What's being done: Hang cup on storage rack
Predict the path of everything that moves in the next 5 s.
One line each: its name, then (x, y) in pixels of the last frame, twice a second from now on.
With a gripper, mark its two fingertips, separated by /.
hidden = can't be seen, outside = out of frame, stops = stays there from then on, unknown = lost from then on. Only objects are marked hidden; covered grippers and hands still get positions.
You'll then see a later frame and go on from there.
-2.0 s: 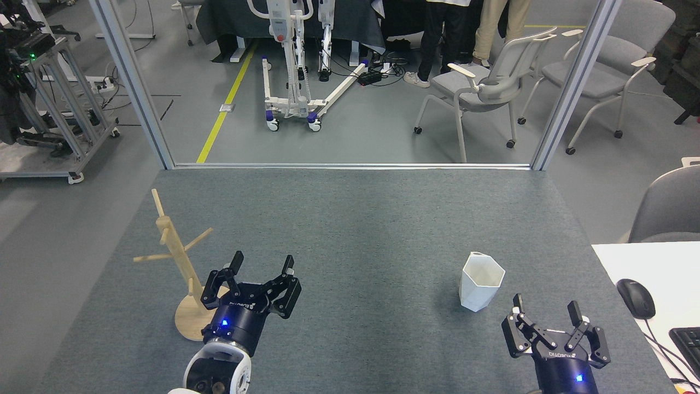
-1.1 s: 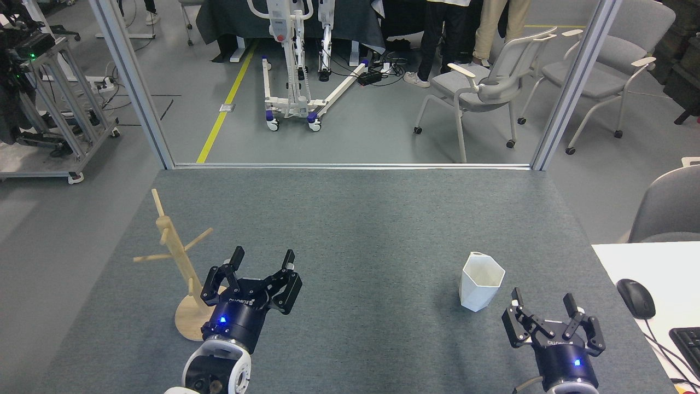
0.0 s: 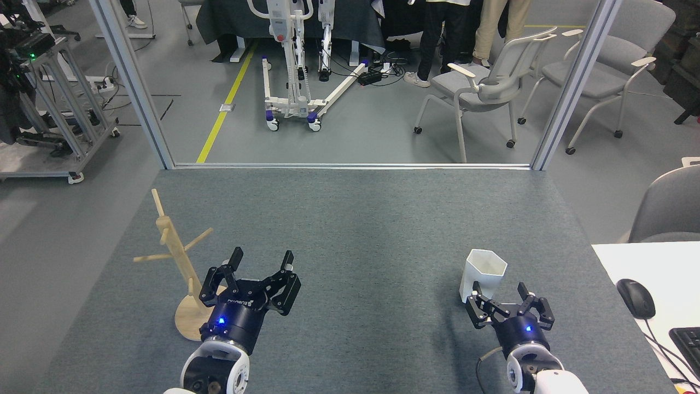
white hexagonal cup: (482, 277) (476, 278) (478, 278) (480, 269) (481, 212) (447, 198) (406, 196) (382, 198) (360, 207) (345, 213) (333, 217)
robot's left gripper: (243, 249)/(289, 252) (242, 248)/(288, 251) (241, 248)/(287, 251) (241, 249)/(287, 252) (256, 248)/(300, 256) (306, 271)/(348, 290) (323, 281)/(369, 286) (331, 260)/(382, 266) (342, 247)/(392, 256) (335, 232)/(384, 239) (335, 235)/(384, 242)
robot's right gripper: (520, 287)/(479, 287) (499, 282)/(459, 284) (501, 267)/(462, 268) (484, 258)/(479, 258) (482, 200)/(482, 200) (448, 189)/(448, 189) (407, 187)/(407, 187) (383, 189)/(383, 189) (363, 198)/(363, 198) (345, 214)/(345, 214) (335, 219)/(335, 219)

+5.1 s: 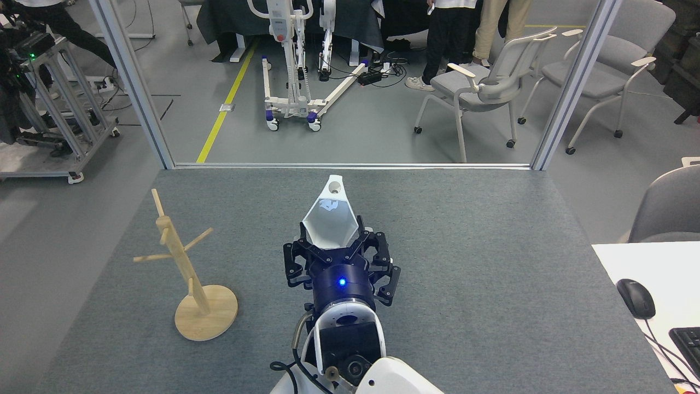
white hexagonal cup: (331, 218) (337, 218) (340, 218) (341, 221) (338, 226) (336, 226) (339, 220) (344, 214) (349, 218) (338, 251) (301, 312)
robot's left gripper: (336, 235)/(384, 243) (321, 241)/(369, 245) (313, 238)/(362, 238) (327, 250)/(376, 254) (321, 234)/(370, 235) (325, 210)/(370, 211) (338, 205)/(354, 205) (347, 207)/(353, 207) (351, 207)/(352, 207) (361, 255)/(361, 255) (314, 309)/(314, 309)
robot's right gripper: (335, 219)/(335, 219) (340, 221)/(340, 221) (346, 221)/(346, 221) (344, 221)/(344, 221) (340, 232)/(340, 232) (334, 235)/(334, 235) (348, 237)/(322, 238) (384, 201)/(327, 204) (447, 164)/(380, 154) (514, 166)/(456, 158) (540, 234)/(493, 233)

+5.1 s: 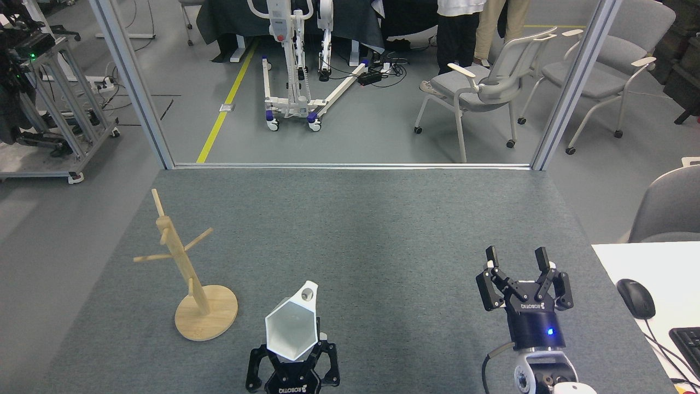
white hexagonal cup: (293, 325) (230, 342) (178, 335) (139, 325) (112, 316) (97, 305) (103, 296) (115, 288) (138, 286) (151, 291) (154, 289)
robot's left gripper: (297, 313)/(297, 313) (226, 330)/(226, 330) (172, 331)/(172, 331) (129, 333)/(129, 333) (108, 322)/(108, 322) (93, 312)/(93, 312) (91, 301)/(91, 301) (111, 291)/(111, 291) (117, 294)/(146, 283) (114, 302)/(169, 281) (117, 303)/(172, 282)
robot's right gripper: (539, 248)/(493, 248) (539, 269)/(494, 265) (536, 265)/(491, 260) (534, 268)/(490, 263) (536, 268)/(491, 264) (535, 269)/(491, 265) (534, 269)/(489, 264) (538, 268)/(492, 264) (539, 273)/(493, 268) stops

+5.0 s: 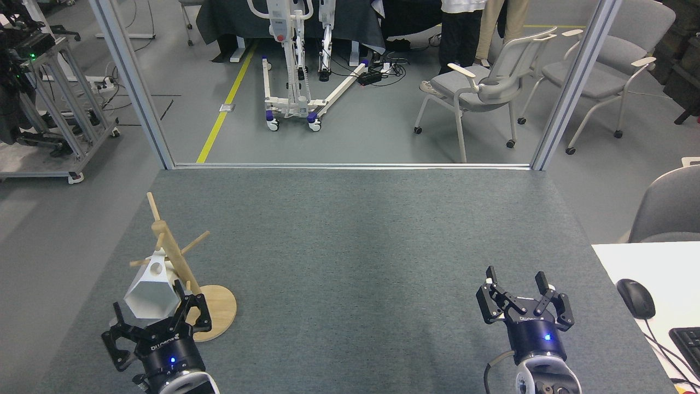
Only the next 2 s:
robot's left gripper: (117, 303)/(172, 282) (129, 292)/(185, 271) (161, 279)/(217, 267) (252, 268)/(300, 280) (329, 268)/(375, 279)
robot's right gripper: (539, 275)/(493, 270) (539, 276)/(493, 271) (543, 272)/(497, 267) (586, 283)/(537, 273) (603, 274)/(552, 263)

